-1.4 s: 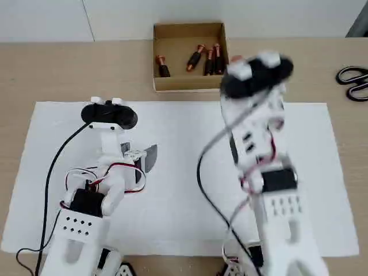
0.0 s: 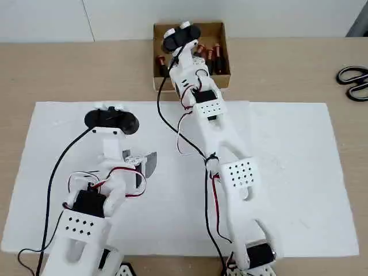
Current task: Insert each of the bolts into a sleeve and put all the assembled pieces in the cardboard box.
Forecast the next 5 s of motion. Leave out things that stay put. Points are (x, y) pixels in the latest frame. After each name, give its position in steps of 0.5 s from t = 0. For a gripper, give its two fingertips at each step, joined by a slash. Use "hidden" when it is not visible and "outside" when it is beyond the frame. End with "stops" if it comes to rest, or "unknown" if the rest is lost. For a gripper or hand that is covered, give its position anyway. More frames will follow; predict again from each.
left gripper: (129, 150)/(156, 152) (129, 150)/(156, 152) (129, 148)/(156, 150) (129, 146)/(156, 148) (127, 143)/(147, 145) (118, 145)/(135, 145) (117, 146)/(134, 147) (125, 161)/(139, 162) (127, 166)/(141, 167) stops
right gripper: (176, 62)/(186, 59) (175, 61)/(190, 56) (175, 45)/(195, 39) (188, 25)/(216, 19) (269, 30)/(313, 29) (287, 120)/(330, 118) (261, 156)/(294, 153) (257, 167)/(283, 166) (246, 173)/(270, 170) (232, 177)/(255, 171) (218, 181)/(240, 173)

